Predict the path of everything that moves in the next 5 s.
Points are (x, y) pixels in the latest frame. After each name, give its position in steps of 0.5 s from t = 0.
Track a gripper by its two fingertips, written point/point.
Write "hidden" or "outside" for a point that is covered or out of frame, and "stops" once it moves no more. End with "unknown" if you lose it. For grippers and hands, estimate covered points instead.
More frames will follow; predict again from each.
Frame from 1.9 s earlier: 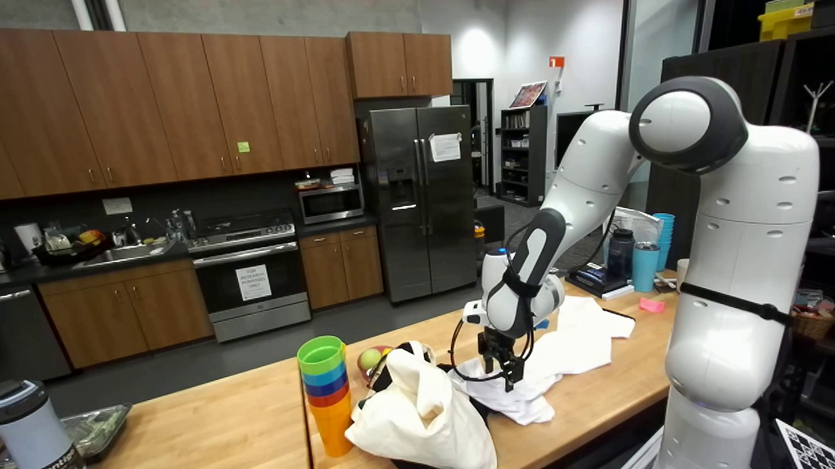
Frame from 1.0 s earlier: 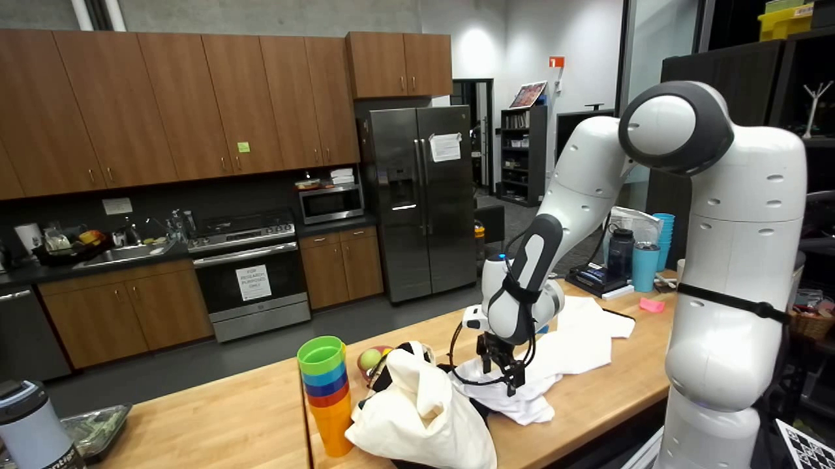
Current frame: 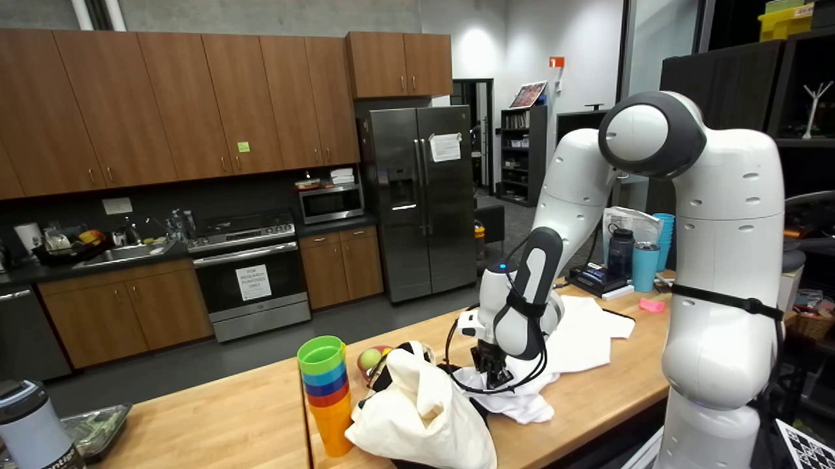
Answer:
long white cloth: (548, 358) (546, 346) (531, 337) (513, 328) (495, 319) (488, 318) (493, 294) (491, 255) (482, 236) (470, 230) (469, 233)
gripper: (485, 389)/(488, 392) (486, 360)/(487, 362) (508, 284)/(509, 285) (483, 270)/(483, 271) (439, 276)/(440, 277) (438, 282)/(439, 284) (460, 233)/(460, 235) (459, 168)/(459, 169) (450, 142)/(450, 143) (439, 129)/(439, 131) (436, 138)/(437, 139)

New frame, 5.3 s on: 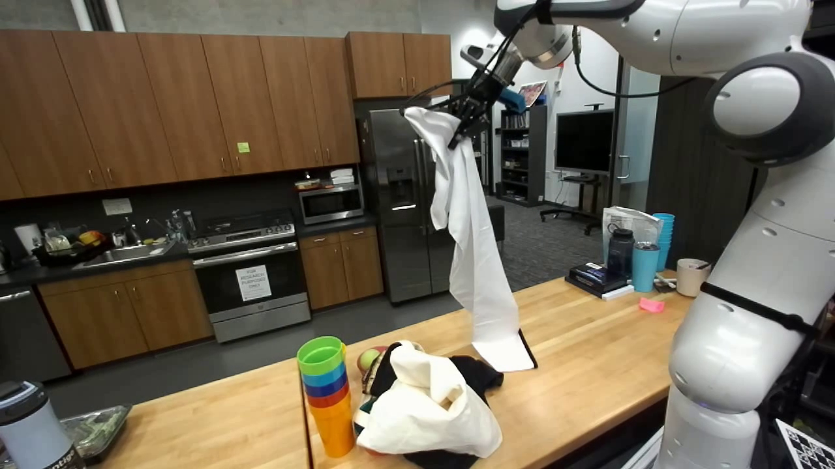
long white cloth: (472, 238) (465, 245) (434, 266) (422, 314) (437, 369) (445, 399) stops
gripper: (448, 148)/(449, 149) (438, 166)/(440, 167) (394, 213)/(397, 214) (383, 252)/(393, 256) (381, 250)/(395, 256) (396, 245)/(426, 259) (390, 225)/(423, 247) (425, 288)/(459, 302) (456, 306)/(494, 314) (455, 310)/(493, 317) (475, 306)/(510, 302)

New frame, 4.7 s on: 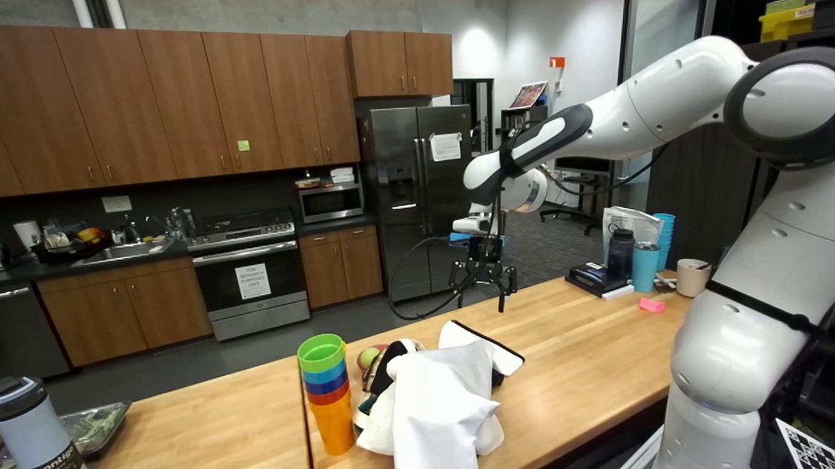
gripper: (461, 311)/(499, 314) (486, 308)/(517, 298) (499, 303)/(527, 290) (494, 319)/(519, 304) (502, 315)/(526, 299) (503, 322)/(528, 310) (523, 340)/(550, 330) (511, 338)/(532, 324) (508, 342)/(528, 328) (508, 348)/(523, 330) (508, 352)/(526, 339)

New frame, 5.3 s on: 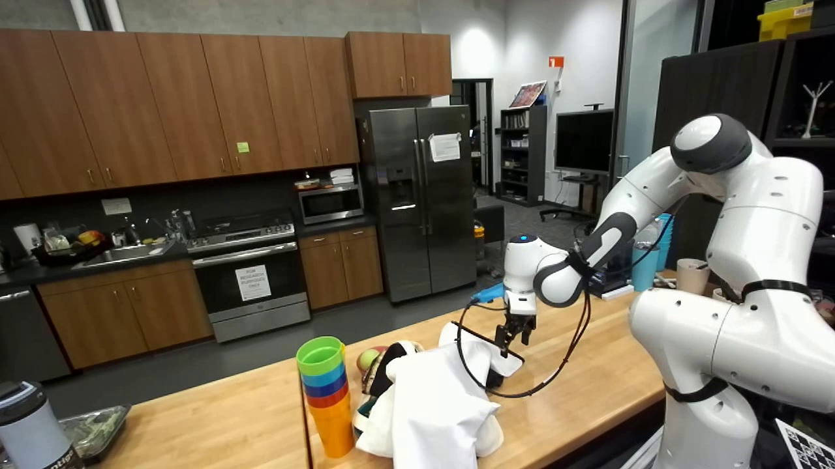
long white cloth: (445, 399) (445, 399) (445, 399) (445, 398) (448, 394) (463, 374) (496, 364) (548, 365) (608, 372) (663, 386) (670, 381)
cream tote bag: (428, 409) (428, 409) (428, 409) (428, 409) (428, 409) (428, 409) (436, 408) (444, 408) (449, 408) stops
gripper: (505, 357)/(524, 345) (500, 364)/(519, 354) (505, 362)/(518, 355) (515, 356)/(517, 355) (512, 338)/(513, 338) (525, 272)/(526, 272) (600, 248)/(601, 247) (671, 244)/(673, 243) (737, 250)/(740, 249) (720, 267)/(722, 267) (635, 284)/(637, 283)

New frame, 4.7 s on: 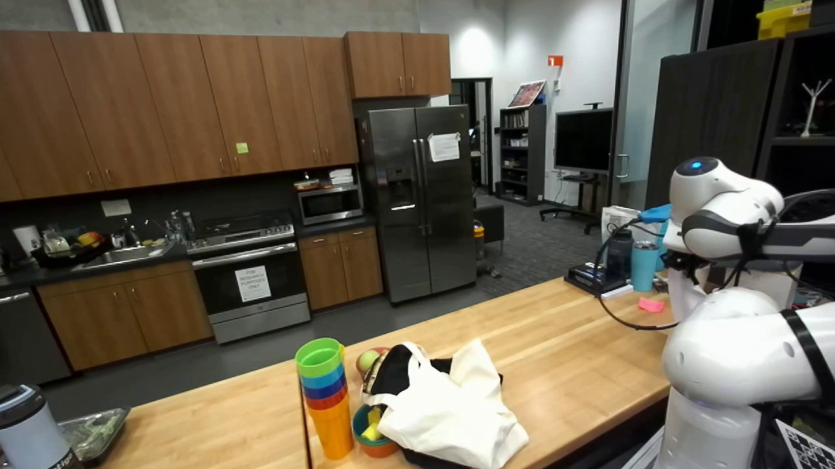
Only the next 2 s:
long white cloth: (681, 391) (664, 376) (642, 359) (609, 334) (598, 313)
gripper: (689, 275)/(691, 275) (627, 283)/(629, 282) (616, 218)/(617, 218) (571, 158)/(572, 158) (541, 98)/(542, 98)

